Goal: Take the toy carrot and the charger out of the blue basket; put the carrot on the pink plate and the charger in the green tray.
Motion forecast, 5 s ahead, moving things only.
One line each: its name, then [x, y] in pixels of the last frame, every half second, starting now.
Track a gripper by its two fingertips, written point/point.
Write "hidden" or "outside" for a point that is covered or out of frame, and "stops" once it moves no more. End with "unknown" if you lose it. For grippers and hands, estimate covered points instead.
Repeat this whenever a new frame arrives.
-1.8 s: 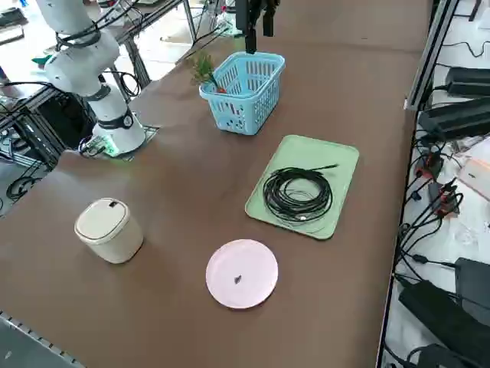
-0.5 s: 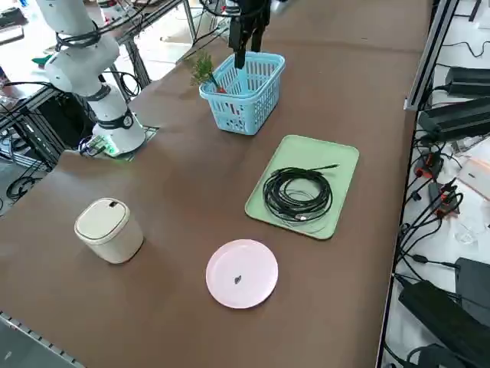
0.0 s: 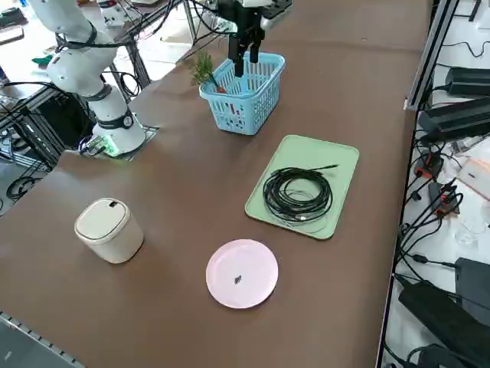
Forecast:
toy carrot with green leaves: [216, 84] [216, 84] [216, 84] [216, 84] [216, 84] [216, 84] [216, 84] [218, 85] [217, 71] [217, 52] [219, 37]
gripper: [239, 76]/[254, 63] [236, 83]/[251, 72] [231, 93]/[246, 82] [225, 98]/[240, 87] [222, 99]/[237, 90] [220, 99]/[235, 90] [219, 100]/[234, 92] [223, 101]/[229, 97] [222, 96]/[229, 92] [219, 70]/[227, 67] [222, 51]/[231, 48]

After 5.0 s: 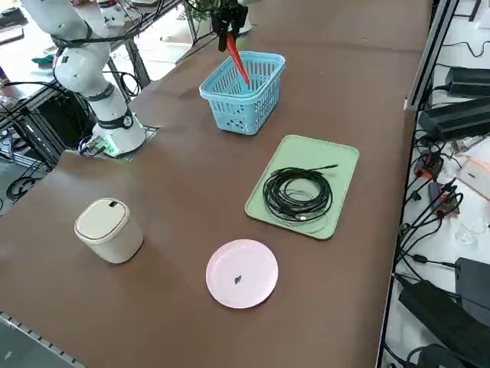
toy carrot with green leaves: [219, 37] [211, 64] [203, 91] [202, 128] [207, 175] [213, 222] [218, 248] [223, 253] [227, 258] stops
gripper: [222, 51]/[231, 48] [224, 51]/[232, 46] [211, 98]/[220, 90] [214, 157]/[223, 147] [231, 210]/[238, 198] [239, 245]/[245, 233] [234, 260]/[240, 248] [230, 269]/[243, 242] [235, 255]/[249, 226] [234, 161]/[251, 137] [240, 85]/[258, 70]

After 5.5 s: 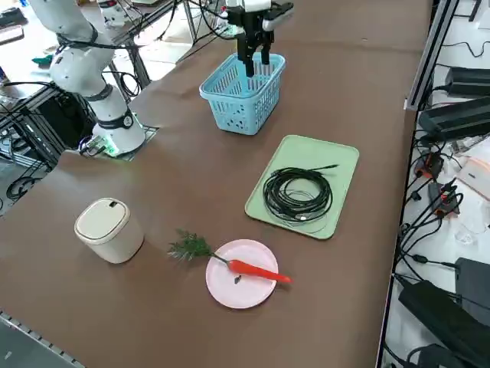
gripper: [250, 76]/[266, 65] [248, 82]/[262, 71] [251, 88]/[263, 76] [257, 100]/[266, 87] [260, 111]/[268, 98] [259, 112]/[268, 99] [256, 116]/[264, 103] [256, 116]/[264, 104] [258, 114]/[261, 111] [260, 112]/[261, 110] [257, 105]/[257, 105]

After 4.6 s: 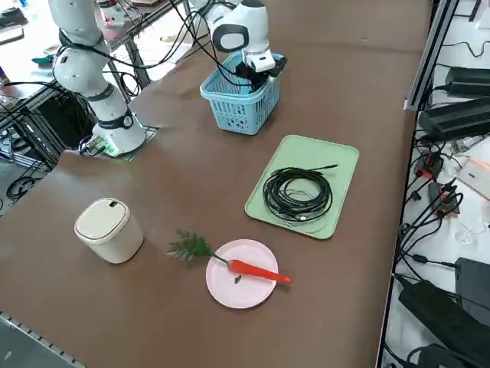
charger with white cable: hidden [247, 98] [246, 81] [243, 58] [253, 46] [266, 37] [290, 73] [314, 109] [321, 123] [323, 137] [322, 150]
gripper: [260, 110]/[261, 109] [255, 102]/[255, 102] [247, 84]/[248, 84] [246, 54]/[247, 54] [250, 23]/[251, 23] [270, 29]/[270, 29] [302, 69]/[302, 68] [321, 100]/[321, 99] [328, 116]/[329, 115] [329, 128]/[330, 127] [327, 150]/[329, 146]

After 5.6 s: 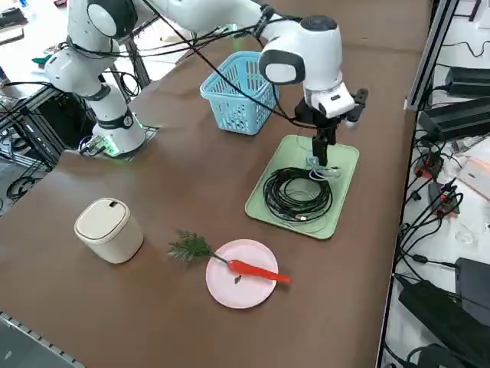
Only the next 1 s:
gripper: [323, 164]/[333, 143] [326, 128]/[336, 107] [269, 74]/[285, 55]

